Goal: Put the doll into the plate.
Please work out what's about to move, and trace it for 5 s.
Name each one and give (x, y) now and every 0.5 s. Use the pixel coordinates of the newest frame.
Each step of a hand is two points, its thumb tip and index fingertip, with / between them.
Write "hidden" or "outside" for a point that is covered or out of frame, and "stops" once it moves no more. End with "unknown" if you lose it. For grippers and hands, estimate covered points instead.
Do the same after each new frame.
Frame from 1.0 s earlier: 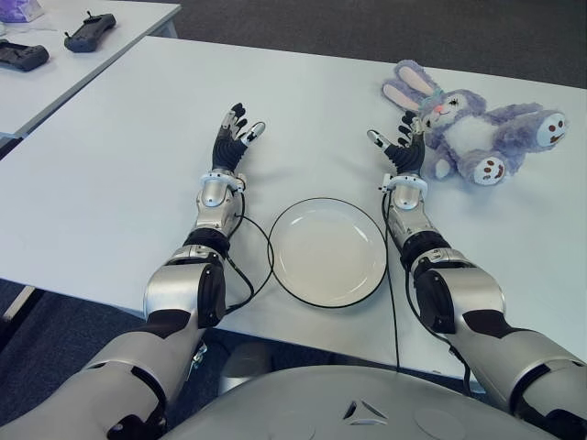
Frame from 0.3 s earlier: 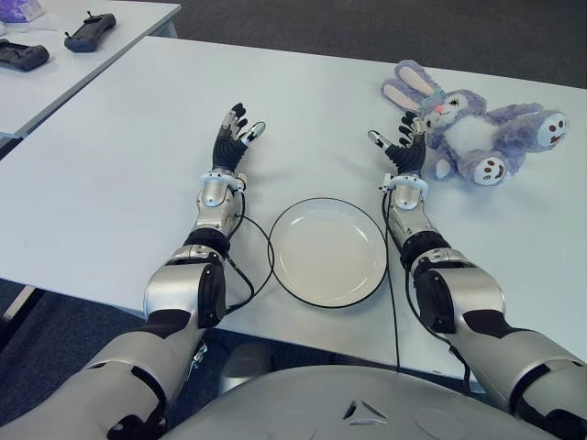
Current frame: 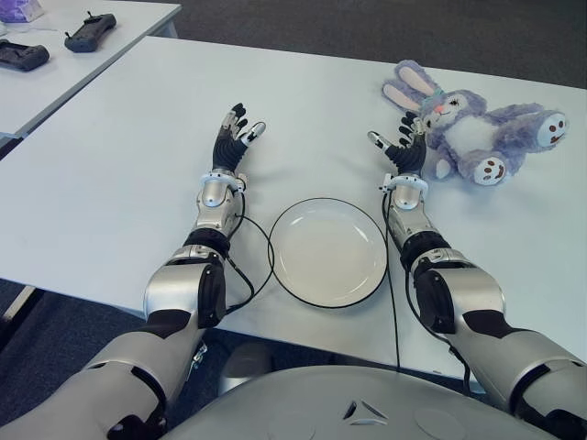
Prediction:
purple plush rabbit doll: (477, 129) (477, 129) (477, 129) (477, 129) (482, 130) (489, 131) (491, 131) (492, 132) (493, 132) (494, 129) (498, 126)
left robot hand: (263, 124)/(233, 111) (265, 125)/(233, 111) (266, 126)/(234, 112) (267, 126)/(236, 113) (272, 126)/(243, 111) (275, 125)/(245, 110) stops
right robot hand: (369, 133)/(414, 117) (370, 134)/(415, 118) (371, 134)/(419, 118) (371, 123)/(423, 105) (358, 128)/(411, 91) (363, 127)/(418, 80) (371, 121)/(428, 67) (379, 114)/(439, 54) (392, 104)/(455, 36) (415, 93)/(480, 19) (449, 89)/(510, 15)

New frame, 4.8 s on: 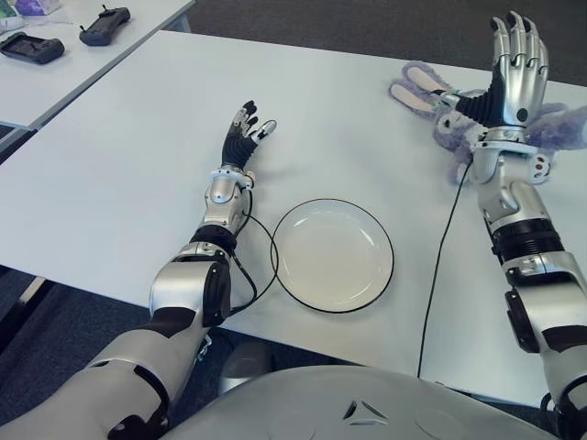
purple plush rabbit doll: (496, 126) (500, 126) (498, 129) (498, 129) (498, 129) (497, 129) (490, 127) (474, 124) (450, 119) (442, 121) (439, 125)
left robot hand: (275, 122)/(245, 108) (274, 121)/(244, 108) (272, 121)/(242, 108) (272, 119)/(242, 106) (272, 120)/(241, 107) (272, 121)/(240, 107) (269, 120)/(237, 107) (262, 119)/(231, 108) (252, 118)/(223, 109) stops
right robot hand: (433, 92)/(493, 18) (472, 84)/(535, 11) (482, 93)/(540, 28) (480, 102)/(537, 38) (476, 105)/(526, 47) (467, 109)/(510, 58) (439, 118)/(475, 80) (412, 125)/(441, 91) (384, 130)/(407, 95) (375, 134)/(398, 99) (373, 137)/(395, 102)

